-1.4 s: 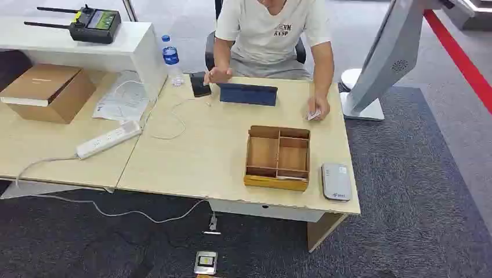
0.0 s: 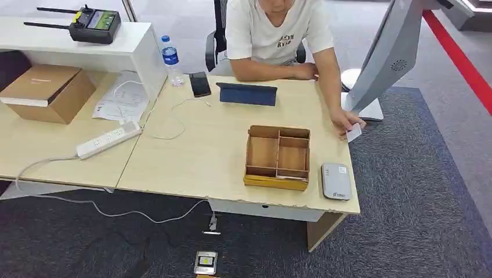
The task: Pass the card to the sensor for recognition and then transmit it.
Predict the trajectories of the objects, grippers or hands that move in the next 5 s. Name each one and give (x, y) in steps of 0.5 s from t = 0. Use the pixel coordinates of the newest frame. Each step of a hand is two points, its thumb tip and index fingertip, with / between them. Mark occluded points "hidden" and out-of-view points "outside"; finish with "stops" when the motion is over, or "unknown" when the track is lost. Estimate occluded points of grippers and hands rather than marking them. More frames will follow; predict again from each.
white printed ID card: (354, 132) (390, 102) (426, 72) (462, 42) (406, 39) (363, 51) (354, 75) (350, 79) (350, 78) (350, 78) (367, 86)
right robot hand: outside outside outside outside outside (369, 75)/(396, 15) (355, 88)/(375, 24) (351, 90)/(367, 31) (349, 86)/(357, 46) (346, 81)/(347, 61) (363, 91)/(362, 77)
human hand on the left: (314, 70)/(318, 78) (313, 66)/(320, 75) (313, 62)/(322, 72) (312, 58)/(324, 69) (313, 57)/(324, 69) (314, 56)/(324, 68) (315, 57)/(324, 69) (315, 58)/(324, 69) (316, 58)/(324, 69) (316, 58)/(324, 70) (314, 62)/(322, 72)
human hand on the right: (350, 128)/(363, 126) (386, 99)/(398, 98) (422, 70)/(434, 71) (457, 41)/(469, 43) (407, 37)/(408, 33) (362, 43)/(362, 39) (349, 63)/(356, 65) (345, 66)/(351, 68) (342, 64)/(349, 65) (340, 61)/(346, 62) (332, 80)/(337, 81)

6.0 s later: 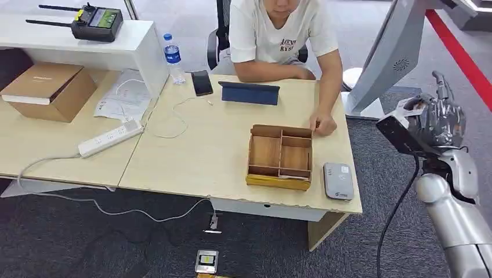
white printed ID card: (410, 107) (394, 136) (381, 150) (374, 160) (365, 166) (357, 171) (352, 174) (350, 176) (350, 176) (345, 146) (341, 115)
right robot hand: (407, 118)/(405, 107) (393, 144)/(386, 133) (381, 156)/(376, 148) (375, 166)/(370, 157) (367, 171)/(362, 163) (360, 176)/(356, 167) (355, 179)/(351, 171) (353, 180)/(349, 173) (352, 180)/(347, 173) (347, 151)/(343, 142) (342, 122)/(339, 111)
human hand on the right: (313, 127)/(317, 131) (311, 127)/(316, 131) (311, 127)/(315, 131) (310, 127)/(315, 131) (310, 127)/(315, 131) (310, 127)/(315, 131) (310, 127)/(315, 131) (310, 127)/(314, 131) (310, 127)/(314, 131) (314, 112)/(320, 116) (319, 98)/(325, 102)

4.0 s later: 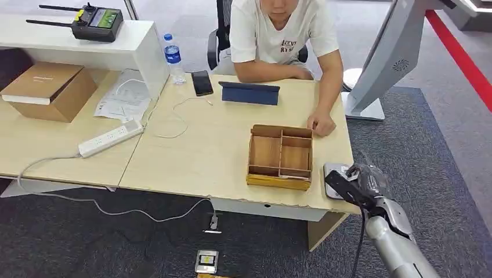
white printed ID card: (350, 176) (345, 146) (341, 115) (336, 85) (319, 87) (311, 110) (306, 108) stops
right robot hand: (352, 180)/(347, 173) (347, 151)/(343, 142) (342, 122)/(339, 111) (337, 92)/(334, 81) (319, 93)/(312, 75) (311, 87)/(314, 41) (311, 83)/(309, 75) (310, 106)/(310, 102) (305, 167)/(318, 121) (295, 178)/(308, 132) (289, 185)/(299, 138)
human hand on the right: (310, 127)/(314, 131) (314, 112)/(320, 116) (319, 98)/(325, 102) (324, 83)/(330, 88) (312, 81)/(316, 90) (314, 101)/(318, 107) (314, 115)/(318, 119) (313, 124)/(317, 127) stops

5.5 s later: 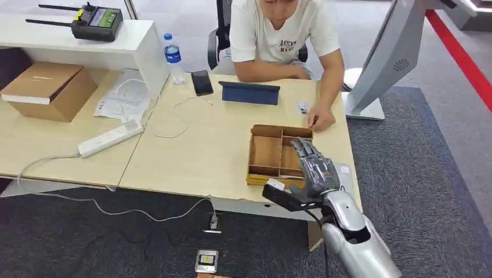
thin white card: (293, 177) (293, 177) (293, 177) (293, 177) (293, 177) (293, 177) (293, 177) (297, 174) (299, 172) (314, 144) (333, 101)
right robot hand: (285, 187)/(292, 141) (289, 194)/(296, 147) (294, 193)/(302, 149) (296, 193)/(305, 150) (296, 192)/(305, 149) (292, 188)/(300, 146) (292, 187)/(299, 148) (295, 182)/(300, 165) (297, 179)/(300, 167) (313, 152)/(310, 141) (333, 111)/(328, 98)
human hand on the right: (309, 125)/(313, 128) (309, 125)/(313, 128) (309, 125)/(313, 128) (309, 125)/(313, 128) (309, 125)/(313, 128) (309, 125)/(313, 128) (309, 125)/(313, 128) (309, 126)/(313, 129) (309, 126)/(313, 129) (305, 126)/(315, 130) (306, 136)/(316, 145)

